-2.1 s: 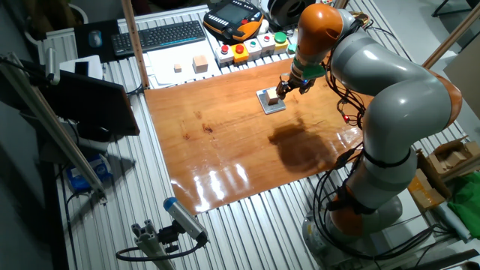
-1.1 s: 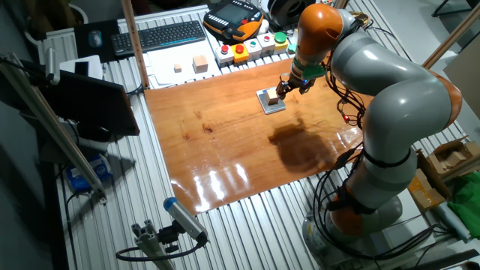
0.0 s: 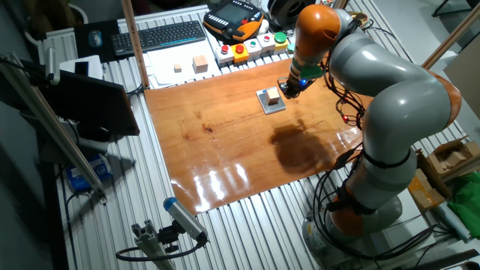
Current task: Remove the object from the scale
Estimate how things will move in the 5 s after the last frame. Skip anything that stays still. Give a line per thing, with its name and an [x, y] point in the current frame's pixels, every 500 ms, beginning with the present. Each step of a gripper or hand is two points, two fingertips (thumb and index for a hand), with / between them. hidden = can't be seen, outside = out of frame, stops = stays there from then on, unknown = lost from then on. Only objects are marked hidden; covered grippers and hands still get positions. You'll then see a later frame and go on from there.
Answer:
gripper: [288, 97]/[290, 96] [289, 97]/[289, 97] [286, 99]/[286, 99] [283, 102]/[283, 102] [281, 104]/[281, 104] [280, 102]/[280, 102] [280, 101]/[280, 101] stops

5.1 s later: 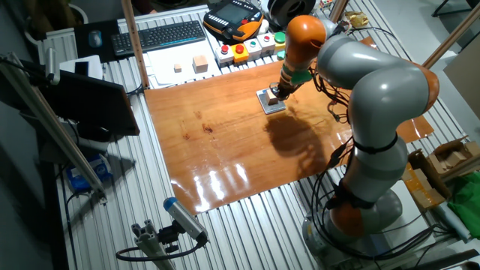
gripper: [280, 98]/[280, 98] [280, 98]/[280, 98] [278, 97]/[278, 97] [274, 96]/[278, 95] [270, 95]/[282, 92] [266, 94]/[282, 91] [265, 94]/[282, 91] stops

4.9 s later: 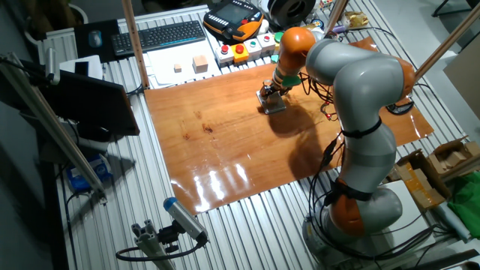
wooden cube: [272, 96] [272, 95] [273, 92] [280, 93] [288, 94] [295, 94] [294, 96] stops
gripper: [263, 98]/[279, 94] [266, 98]/[276, 95] [269, 95]/[278, 92] [278, 92]/[288, 89] [287, 94]/[297, 91] [289, 96]/[298, 93] [288, 98]/[297, 94] stops

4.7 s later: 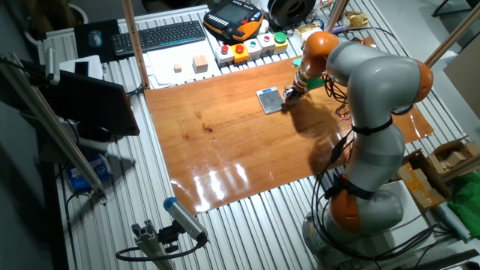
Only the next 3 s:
human hand: outside outside outside outside outside [180, 13]/[178, 21] [187, 19]/[187, 26]
gripper: [286, 99]/[295, 96] [285, 99]/[298, 95] [284, 93]/[297, 90] [280, 91]/[289, 90] [280, 90]/[283, 89] [286, 89]/[286, 89] [288, 89]/[288, 89]

